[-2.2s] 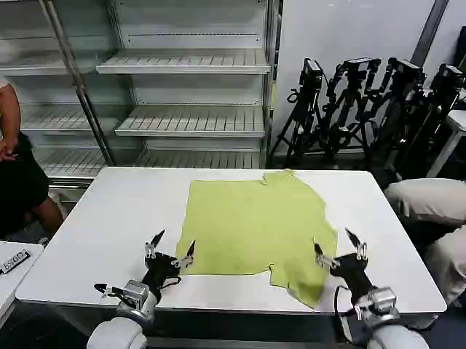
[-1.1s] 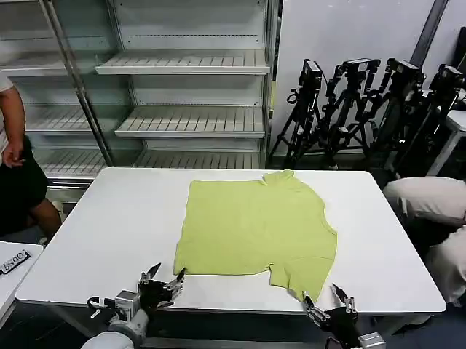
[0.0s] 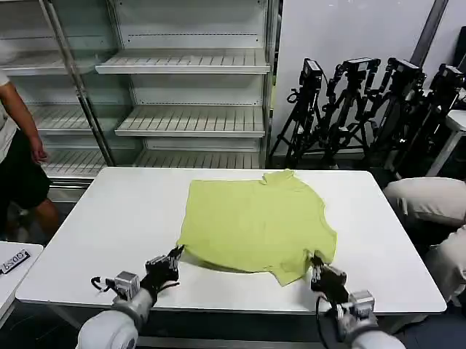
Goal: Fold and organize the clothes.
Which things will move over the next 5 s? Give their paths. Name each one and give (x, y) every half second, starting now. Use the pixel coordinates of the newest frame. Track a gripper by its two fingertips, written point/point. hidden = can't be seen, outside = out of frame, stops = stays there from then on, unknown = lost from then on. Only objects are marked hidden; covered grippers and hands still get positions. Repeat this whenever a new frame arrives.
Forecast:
lime green T-shirt: (259, 225) (259, 220) (258, 214) (258, 209) (258, 209) (258, 209) (254, 223) (248, 247) (246, 255) stops
robot's left gripper: (183, 241)/(183, 241) (190, 216)/(190, 216) (182, 206)/(204, 210) (181, 214)/(203, 218) (189, 225)/(189, 225) (191, 227)/(191, 227) (183, 239)/(184, 239) (152, 262)/(176, 267) (140, 251)/(168, 258) (165, 214)/(189, 221) (165, 202)/(186, 208)
robot's right gripper: (306, 237)/(306, 237) (308, 207)/(308, 207) (296, 207)/(319, 202) (308, 221)/(332, 217) (321, 232)/(321, 232) (317, 237)/(317, 237) (320, 253)/(320, 253) (311, 284)/(331, 279) (314, 261)/(343, 254) (296, 206)/(320, 204) (277, 195)/(299, 192)

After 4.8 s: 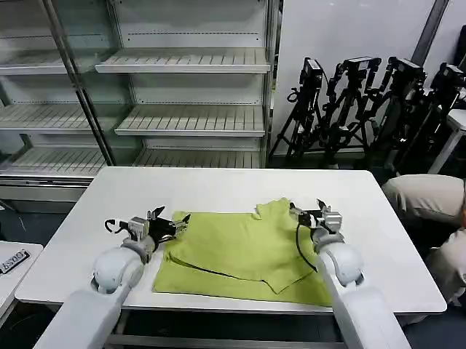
lime green T-shirt: (246, 257) (246, 257) (242, 254) (240, 255) (239, 258) (239, 261) (239, 264) (239, 265) (230, 265) (195, 261) (206, 261)
robot's left gripper: (167, 204)/(189, 210) (173, 207)/(173, 207) (176, 210)/(176, 210) (174, 208)/(174, 208) (168, 220)/(168, 220) (157, 225)/(180, 234) (158, 233)/(182, 239) (170, 247)/(170, 247) (174, 249)/(174, 249) (116, 225)/(116, 225) (181, 226)/(181, 226)
robot's right gripper: (286, 196)/(308, 194) (284, 197)/(284, 197) (280, 198)/(280, 198) (285, 196)/(285, 196) (290, 218)/(290, 218) (282, 232)/(307, 227) (286, 239)/(312, 233) (290, 244)/(317, 237) (291, 243)/(318, 236) (293, 241)/(320, 235) (303, 243)/(331, 237)

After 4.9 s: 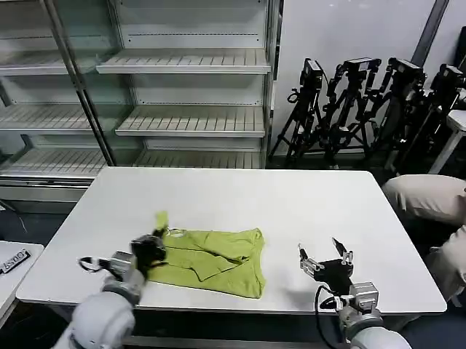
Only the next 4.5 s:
lime green T-shirt: (204, 261) (216, 261) (218, 261) (219, 262) (219, 262) (212, 261) (168, 249) (124, 232) (176, 237) (229, 243)
robot's left gripper: (164, 223)/(164, 223) (221, 230)/(221, 230) (226, 216)/(253, 223) (175, 219)/(201, 221) (185, 240)/(185, 240) (191, 248)/(191, 248) (134, 232)/(134, 232) (117, 203)/(118, 203) (216, 226)/(242, 232) (235, 206)/(261, 208)
robot's right gripper: (301, 242)/(329, 237) (307, 242)/(336, 237) (308, 242)/(337, 237) (305, 242)/(333, 237) (308, 242)/(336, 237) (308, 241)/(336, 236) (308, 240)/(336, 234) (308, 240)/(337, 234) (316, 225)/(345, 220) (316, 208)/(345, 203)

